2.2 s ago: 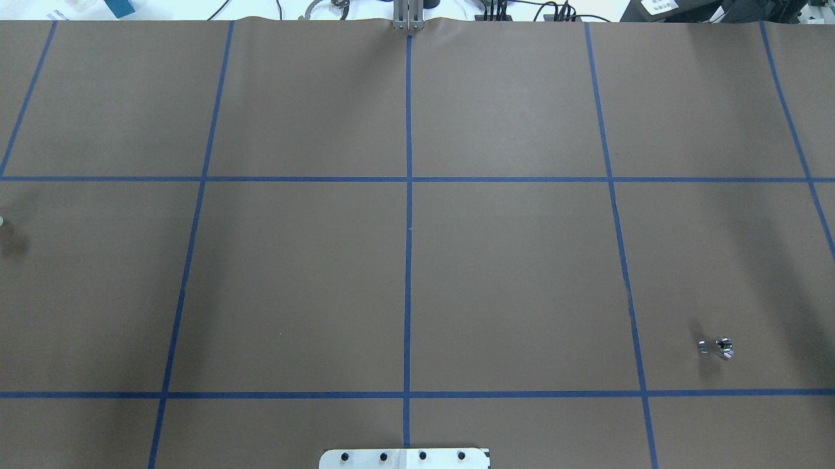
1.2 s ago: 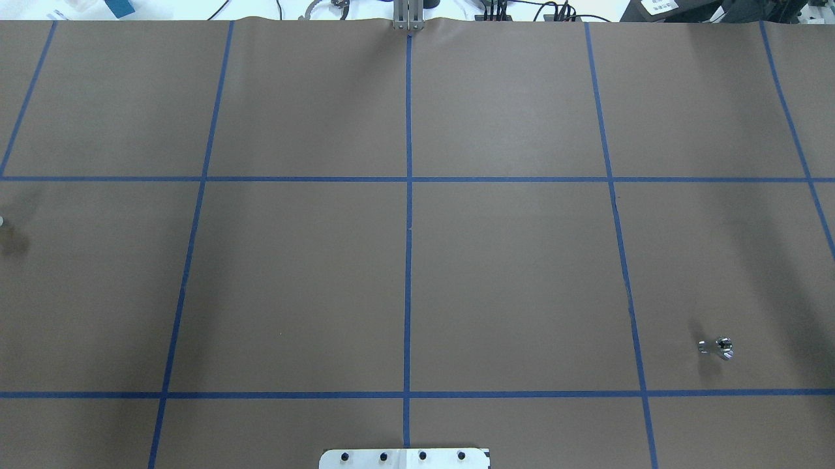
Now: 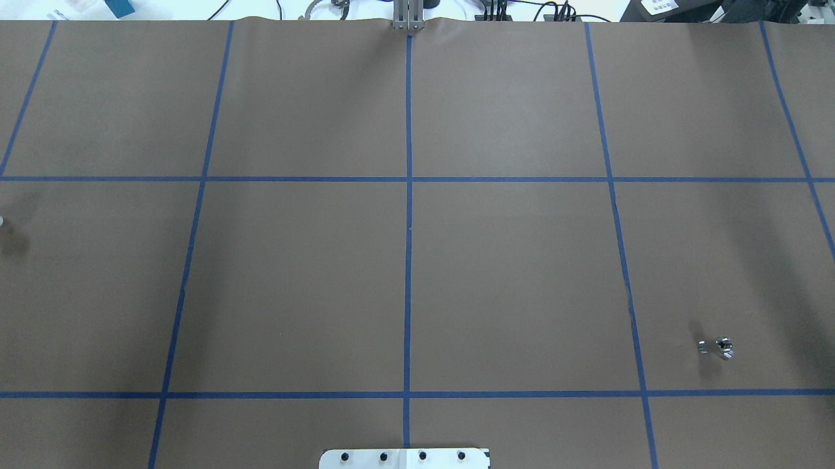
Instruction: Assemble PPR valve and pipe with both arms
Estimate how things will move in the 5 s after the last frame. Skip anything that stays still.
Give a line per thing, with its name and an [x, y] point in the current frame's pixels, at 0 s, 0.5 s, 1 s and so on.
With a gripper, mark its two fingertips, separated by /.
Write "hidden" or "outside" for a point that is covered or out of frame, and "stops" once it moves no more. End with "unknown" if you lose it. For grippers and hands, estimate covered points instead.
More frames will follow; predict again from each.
white PPR valve with handle: [0, 221] [0, 221] [0, 221] [0, 221] [0, 221] [0, 221] [0, 221] [0, 221] [0, 220] [2, 211] [32, 194]
robot's left gripper: outside outside outside outside outside outside outside outside outside outside [10, 178]/[28, 177]

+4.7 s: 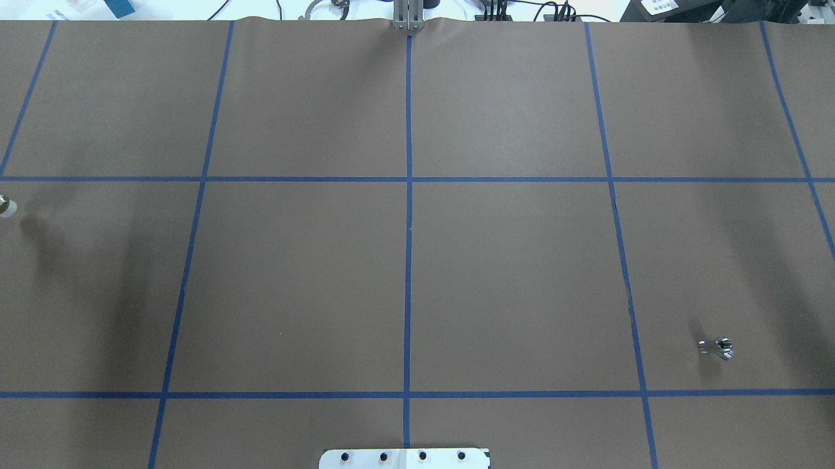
white PPR valve with handle: [4, 206] [44, 189] [230, 186] [319, 201] [395, 216] [407, 228] [408, 233] stops
robot's left gripper: outside [52, 177]/[70, 175] [208, 178]/[228, 173] [336, 200]/[357, 196] [384, 213]/[404, 210] [394, 224]/[413, 221] [395, 229]/[414, 226] stops

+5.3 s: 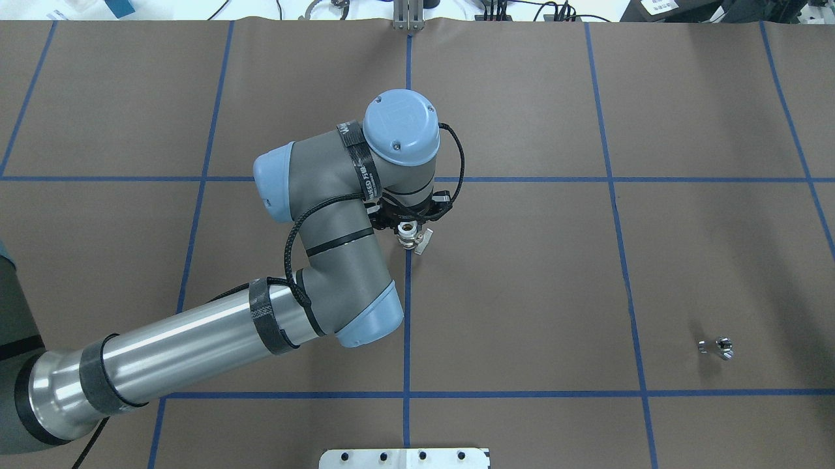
robot's left gripper: [400, 231]/[419, 229] [394, 231]/[426, 227] [385, 231]/[426, 225] [320, 238]/[364, 234] [263, 224]/[307, 225] [235, 212]/[279, 215] [229, 211]/[273, 214] stops
robot's right gripper: outside outside outside outside [791, 259]/outside [774, 315]/[813, 298] [741, 340]/[780, 322] [724, 354]/[762, 337] [714, 356]/[750, 340] [713, 362]/[744, 348] [714, 365]/[740, 352]

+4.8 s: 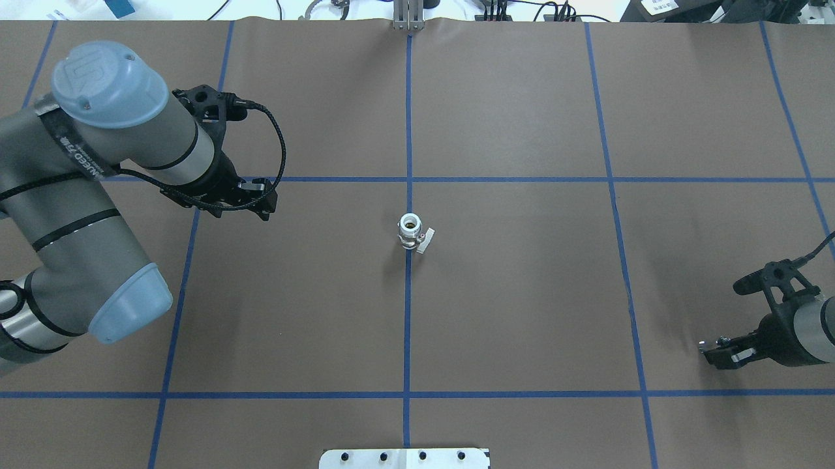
chrome pipe fitting: [718, 348] [718, 348] [718, 348] [718, 348] [717, 348] [715, 342] [688, 312] [604, 260] [496, 221] [442, 209] [410, 205]
robot's left gripper: [225, 214]/[268, 217] [225, 214]/[268, 217] [225, 214]/[268, 217] [225, 214]/[268, 217] [225, 214]/[268, 217] [225, 214]/[269, 217] [212, 204]/[255, 208] [117, 189]/[159, 199] [19, 183]/[60, 196] outside/[33, 196] outside/[31, 197]
robot's right gripper: [713, 364]/[740, 351] [716, 363]/[735, 354] [714, 363]/[733, 354] [714, 359]/[733, 350] [718, 357]/[733, 350] [719, 351]/[731, 346] [703, 324]/[716, 320] [615, 267]/[630, 264] [492, 218]/[509, 220] [413, 201]/[430, 206] [400, 204]/[416, 209]

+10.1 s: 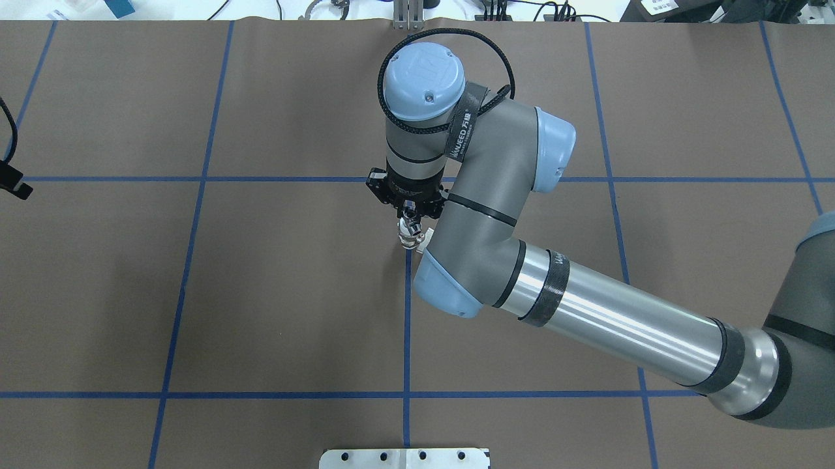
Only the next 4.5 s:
robot's left gripper: outside/[31, 197] outside/[31, 197] outside/[31, 196] outside/[32, 194] outside/[32, 191] outside/[9, 196] outside outside outside outside
robot's right gripper: [402, 220]/[417, 224] [400, 219]/[420, 225] [397, 218]/[424, 225] [399, 214]/[451, 228] [508, 220]/[564, 230] [648, 215]/[702, 217] [795, 221]/outside [834, 228]/outside outside outside

